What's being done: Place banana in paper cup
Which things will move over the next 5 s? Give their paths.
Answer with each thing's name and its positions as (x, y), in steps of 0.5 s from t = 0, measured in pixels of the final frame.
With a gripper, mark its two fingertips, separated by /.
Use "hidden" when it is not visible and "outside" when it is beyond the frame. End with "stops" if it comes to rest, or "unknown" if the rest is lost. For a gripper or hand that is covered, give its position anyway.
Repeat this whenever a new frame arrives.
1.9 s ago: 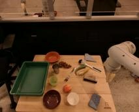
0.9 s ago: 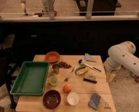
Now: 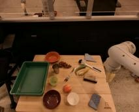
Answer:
robot's right gripper: (108, 81)/(104, 66) (108, 81)/(101, 66) (106, 78)/(93, 67) (105, 78)/(92, 67) (103, 78)/(90, 68) (101, 77)/(88, 70) (100, 75)/(87, 69) (99, 74)/(86, 69) (97, 74)/(85, 69) (95, 73)/(83, 69) (96, 74)/(83, 70)

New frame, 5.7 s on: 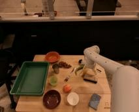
yellow banana: (86, 72) (86, 73) (88, 76) (87, 75) (85, 74) (84, 73) (83, 76) (82, 79) (80, 81) (79, 82) (78, 85)
robot's right gripper: (96, 75)/(83, 71) (93, 75)/(85, 73) (90, 74)/(89, 74) (89, 72)/(89, 72) (88, 69)/(87, 69) (87, 69)/(86, 68) (85, 71)/(84, 71) (84, 74)/(83, 73) (83, 76)/(82, 76) (82, 77)/(81, 77) (81, 78)/(80, 78)

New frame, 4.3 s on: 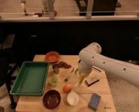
yellow banana: (80, 81) (78, 84) (77, 86) (73, 88) (69, 95) (70, 97) (71, 99) (71, 100) (71, 100) (71, 99) (70, 99)
robot's right gripper: (83, 76)/(82, 76) (82, 78)/(81, 78) (81, 79)/(80, 78) (77, 82)/(76, 82) (72, 86)/(71, 85) (73, 89)/(72, 89) (74, 91)/(73, 91) (74, 92)/(73, 92) (74, 93)/(73, 92) (78, 94)/(69, 92) (82, 94)/(65, 90)

